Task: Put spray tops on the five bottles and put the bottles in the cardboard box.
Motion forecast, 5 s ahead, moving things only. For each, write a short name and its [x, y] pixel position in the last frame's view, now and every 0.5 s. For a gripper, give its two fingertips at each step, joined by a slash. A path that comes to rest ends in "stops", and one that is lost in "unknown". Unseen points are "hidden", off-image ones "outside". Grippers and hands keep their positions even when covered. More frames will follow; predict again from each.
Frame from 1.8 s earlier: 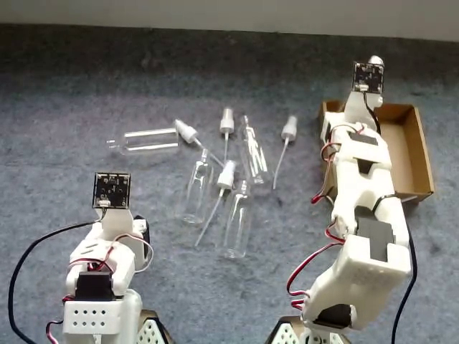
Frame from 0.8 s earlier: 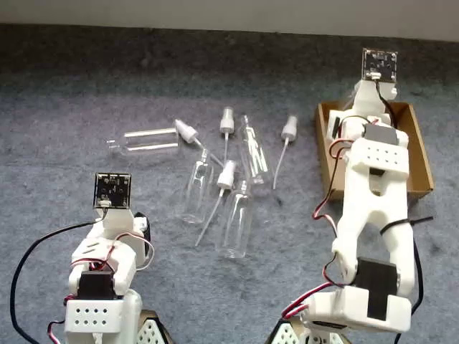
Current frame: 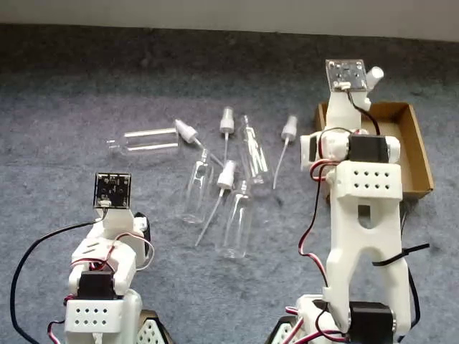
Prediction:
clear plastic bottle: [254, 150] [254, 150] [254, 150] hidden hidden hidden hidden [246, 111] [252, 90] [265, 118] [278, 146]
right gripper: [320, 138]/[353, 136] [257, 153]/[288, 145] [240, 138]/[270, 130] [237, 140]/[265, 133] [238, 142]/[264, 135] [240, 143]/[264, 138] [241, 139]/[263, 134] [236, 110]/[260, 105] [238, 83]/[267, 77] [249, 117]/[280, 109] [260, 151]/[294, 141]

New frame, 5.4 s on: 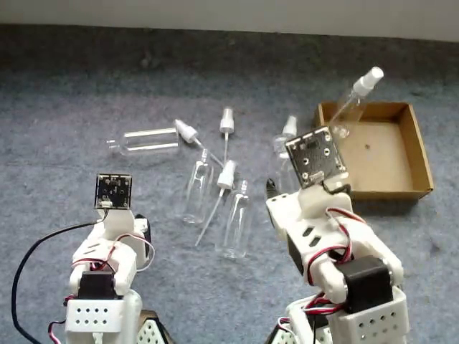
clear plastic bottle: [288, 169] [306, 173] [299, 182] [295, 186] [295, 188] [296, 188] [296, 188] [297, 188] stops
left gripper: [124, 209]/[133, 211] [126, 212]/[135, 213] [130, 220]/[138, 222] [127, 207]/[136, 209] [118, 200]/[127, 202] [126, 190]/[136, 192] [147, 175]/[157, 178] [166, 161]/[178, 165] [183, 148]/[200, 153] [200, 134]/[222, 141] [209, 127]/[231, 133]
right gripper: [269, 178]/[305, 167] [286, 174]/[323, 171] [281, 183]/[317, 180] [278, 186]/[314, 183] [277, 188]/[313, 185] [276, 188]/[313, 186] [276, 188]/[313, 186] [277, 188]/[313, 186] [279, 189]/[315, 187] stops

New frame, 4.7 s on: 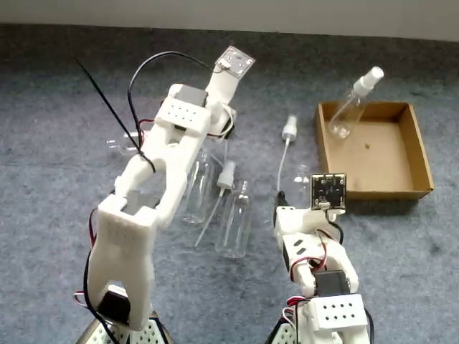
clear plastic bottle: [300, 191] [299, 191] [298, 191] [298, 191] [298, 191] [298, 179] [293, 166] [280, 159] [276, 155] [276, 151] [272, 153]
white spray top: [227, 130] [225, 132] [222, 132] [219, 131] [216, 123] [212, 108] [209, 85] [233, 76] [233, 90] [211, 108] [164, 134]
left gripper: [207, 129]/[230, 136] [211, 125]/[231, 131] [214, 121]/[231, 126] [214, 120]/[229, 124] [212, 102]/[227, 107] [208, 82]/[225, 87] [205, 53]/[226, 58] [228, 32]/[258, 42] [226, 40]/[263, 54] [199, 57]/[242, 75] [150, 89]/[194, 112]
right gripper: [281, 191]/[317, 189] [280, 191]/[316, 189] [278, 191]/[315, 188] [278, 191]/[315, 188] [278, 191]/[315, 188] [279, 176]/[315, 176] [275, 161]/[311, 160] [260, 153]/[298, 146] [256, 150]/[295, 139] [256, 146]/[296, 135] [251, 148]/[291, 136]

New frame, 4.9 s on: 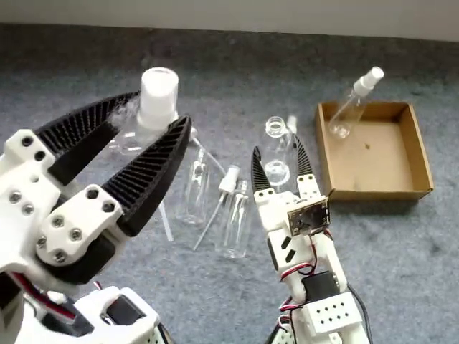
clear plastic bottle: [276, 151] [253, 158] [253, 160] stops
white spray top: [158, 136] [188, 125] [213, 83] [235, 63] [244, 70] [240, 66] [233, 75] [230, 82] [227, 82] [250, 136] [245, 140]
left gripper: [142, 92]/[189, 115] [180, 79]/[217, 97] [201, 45]/[236, 57] [220, 31]/[254, 40] [231, 39]/[263, 50] [225, 34]/[259, 44] [218, 45]/[250, 54] [215, 52]/[247, 62] [213, 50]/[245, 60] [243, 110]/[268, 123] [232, 117]/[257, 126]
right gripper: [256, 146]/[296, 135] [232, 155]/[271, 140] [232, 157]/[270, 142] [232, 159]/[270, 143] stops

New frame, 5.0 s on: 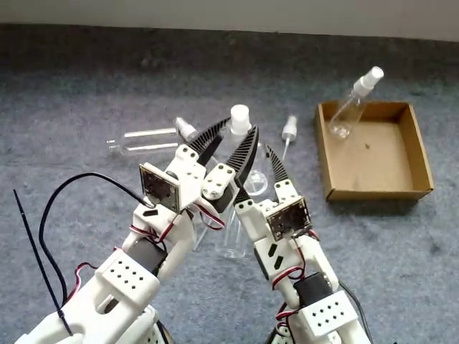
clear plastic bottle: [251, 161] [251, 161] [255, 161] [257, 162] [257, 163] [256, 164] [257, 164] [258, 165] [259, 165] [264, 163] [265, 164]
white spray top: [245, 140] [245, 141] [248, 143] [253, 144] [254, 147] [253, 150] [255, 152] [257, 153] [259, 153] [265, 151] [265, 152]
left gripper: [232, 117]/[257, 126] [231, 119]/[257, 128] [235, 121]/[260, 130] [241, 120]/[267, 130] [244, 124]/[269, 136] [242, 129]/[268, 141] [242, 134]/[272, 148] [241, 138]/[276, 155] [239, 136]/[275, 157] [220, 142]/[259, 163] [173, 146]/[191, 153]
right gripper: [229, 160]/[266, 144] [229, 160]/[266, 144] [234, 158]/[269, 143] [236, 158]/[272, 143] [237, 160]/[274, 146] [237, 161]/[273, 148] [237, 161]/[274, 147] [238, 161]/[275, 146] [239, 160]/[277, 146] [245, 158]/[283, 144] [246, 159]/[284, 148]

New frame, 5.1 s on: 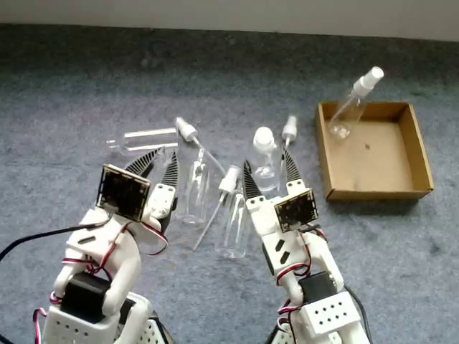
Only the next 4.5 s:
cardboard box: [374, 150] [374, 150] [374, 150] [374, 150] [374, 150] [374, 150] [375, 150] [379, 148] [383, 145] [383, 145]
clear plastic bottle: [265, 164] [265, 164] [265, 166] [265, 168] [265, 168] [265, 173] [299, 175] [356, 175] [396, 172] [399, 165]
white spray top: [265, 152] [265, 152] [265, 153] [265, 154] [265, 155] [264, 159] [299, 159] [361, 158] [405, 155] [408, 148]
left gripper: [162, 147]/[176, 150] [123, 160]/[135, 161] [131, 181]/[141, 183] [135, 204]/[144, 206] [136, 226]/[145, 228] [138, 236]/[147, 239] stops
right gripper: [246, 160]/[284, 148] [246, 160]/[284, 148] [246, 161]/[284, 149] [246, 164]/[283, 152] [246, 165]/[283, 153] [246, 170]/[282, 157] [279, 168]/[315, 162] [338, 162]/[375, 166] [381, 153]/[421, 165] [384, 141]/[426, 153]

